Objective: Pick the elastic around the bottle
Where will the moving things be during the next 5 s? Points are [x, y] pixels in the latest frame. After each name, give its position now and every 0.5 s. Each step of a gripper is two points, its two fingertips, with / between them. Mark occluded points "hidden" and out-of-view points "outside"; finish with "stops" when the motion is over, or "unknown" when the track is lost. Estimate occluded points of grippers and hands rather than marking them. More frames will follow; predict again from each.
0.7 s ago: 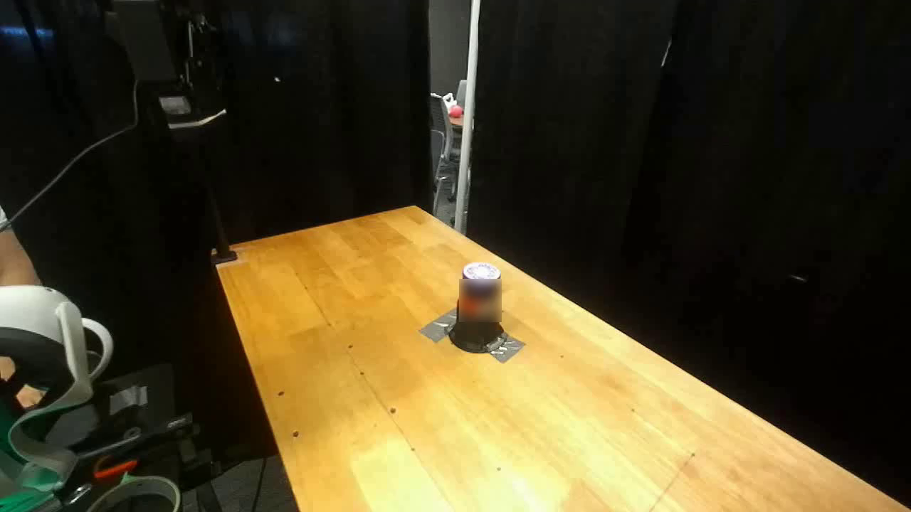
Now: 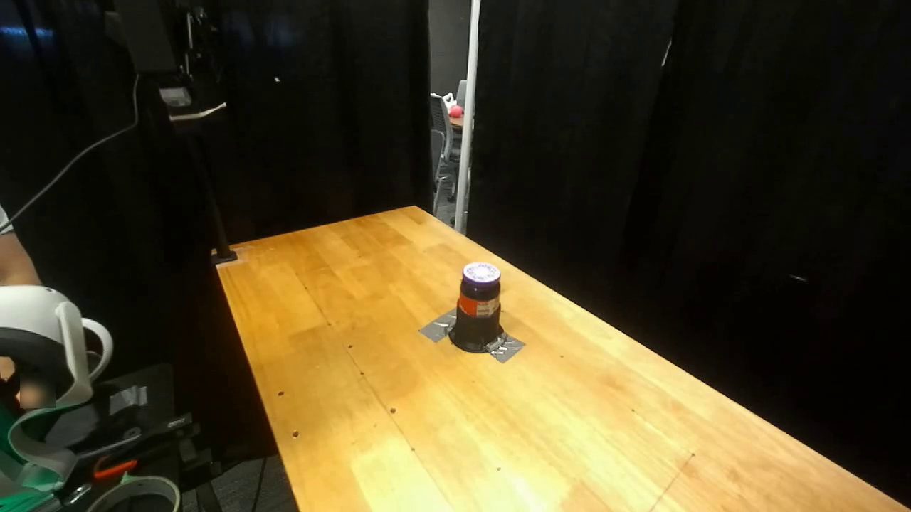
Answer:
gripper: [200, 132]/[222, 120] [310, 160]/[299, 151] [424, 205]/[397, 191] [479, 249]/[452, 230] [505, 268]/[476, 249] [510, 287]/[482, 267] [499, 299]/[470, 277] [493, 300]/[465, 274] [479, 310]/[456, 279] [477, 307]/[454, 276] [477, 301]/[455, 268]

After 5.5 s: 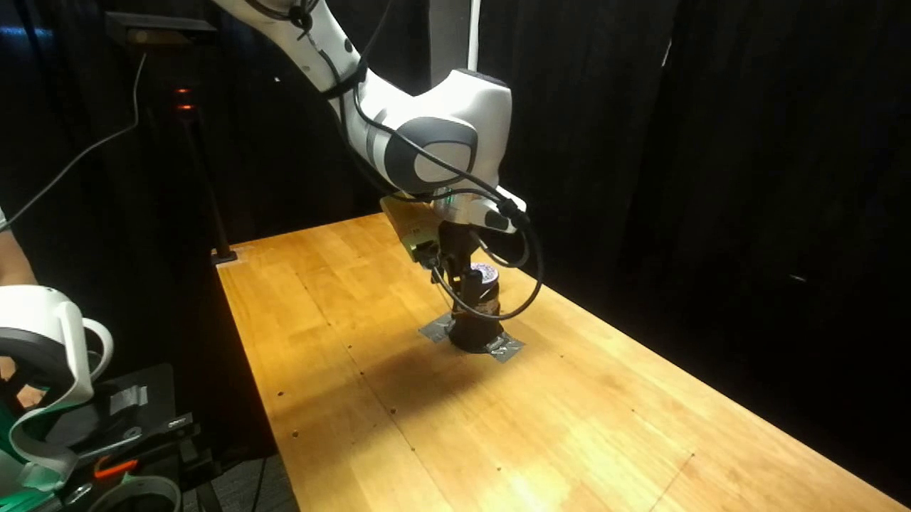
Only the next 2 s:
gripper: [457, 316]/[436, 283] [444, 313]/[435, 299] [450, 299]/[449, 296] [463, 284]/[463, 280] [440, 271]/[440, 265]

